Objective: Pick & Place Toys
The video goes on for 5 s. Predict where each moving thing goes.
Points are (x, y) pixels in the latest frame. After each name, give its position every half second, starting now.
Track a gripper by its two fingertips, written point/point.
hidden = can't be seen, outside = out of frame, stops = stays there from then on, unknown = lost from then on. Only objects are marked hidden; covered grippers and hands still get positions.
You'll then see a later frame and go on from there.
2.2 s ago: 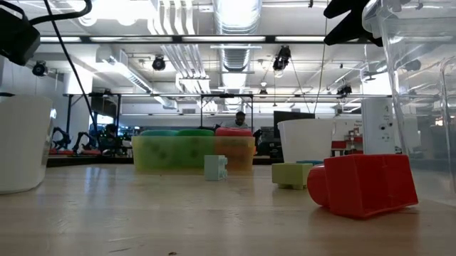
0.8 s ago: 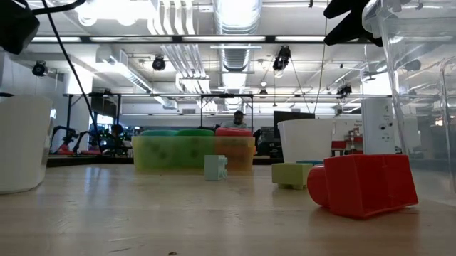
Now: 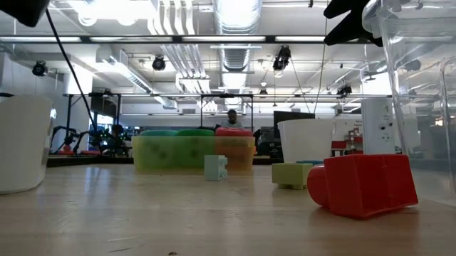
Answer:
robot's right gripper: (324, 19)/(325, 43) (325, 19)/(325, 43) outside/(305, 24) outside outside outside outside outside outside (39, 23)/(58, 44) (45, 18)/(46, 19)

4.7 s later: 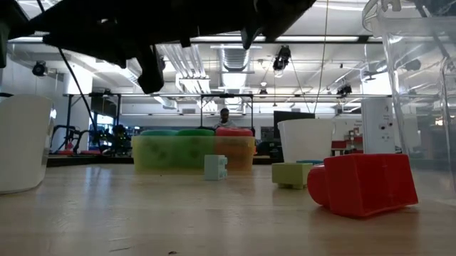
robot's left gripper: outside outside (91, 66)/(101, 29) (120, 101)/(139, 72) (105, 81)/(115, 55) (84, 75)/(89, 59) (65, 88)/(64, 85) (65, 93)/(62, 91) (67, 92)/(64, 90) (68, 92)/(65, 88) (69, 92)/(67, 87)
robot's right gripper: (44, 25)/(53, 34) (71, 25)/(71, 25) (251, 16)/(251, 16) (321, 44)/(321, 45) (287, 37)/(287, 37) (222, 69)/(227, 76) (213, 132)/(222, 130) (210, 142)/(221, 142) (202, 148)/(215, 148) (206, 162)/(217, 159) (210, 163)/(217, 161)

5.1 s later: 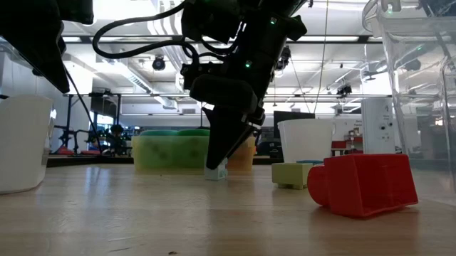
pale blue toy brick: (216, 168) (216, 166) (202, 88) hidden hidden hidden hidden hidden hidden hidden hidden
robot's left gripper: (69, 92)/(67, 87) (76, 90)/(76, 81) (115, 68)/(126, 53) (144, 40)/(156, 9) outside outside outside outside outside outside outside
robot's right gripper: (211, 163)/(216, 161) (210, 157)/(217, 156) (198, 79)/(205, 85) outside outside outside outside outside outside outside outside

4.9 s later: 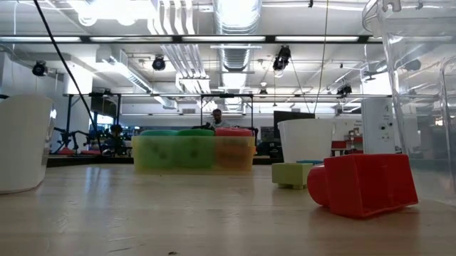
robot's left gripper: outside (51, 66)/(53, 60) outside outside outside outside outside outside outside outside outside
robot's right gripper: outside outside outside outside outside outside outside outside outside/(260, 24) (267, 102)/(293, 108) (285, 154)/(313, 151)

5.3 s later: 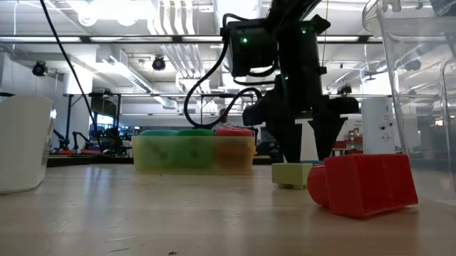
teal toy block: (310, 169) (299, 141) (288, 113) (279, 91) hidden hidden hidden hidden hidden hidden hidden
robot's right gripper: (293, 168)/(320, 162) (298, 176)/(313, 172) (296, 166)/(306, 163) (246, 68)/(257, 78) outside outside outside outside outside outside outside

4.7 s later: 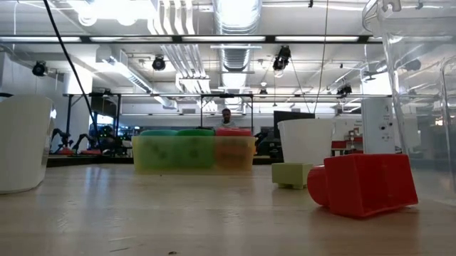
robot's right gripper: outside outside outside outside outside/(247, 33) (246, 20)/(257, 53) (241, 13)/(253, 48) (241, 15)/(253, 49) (241, 15)/(253, 49) (241, 15)/(253, 49) (248, 33)/(265, 64)

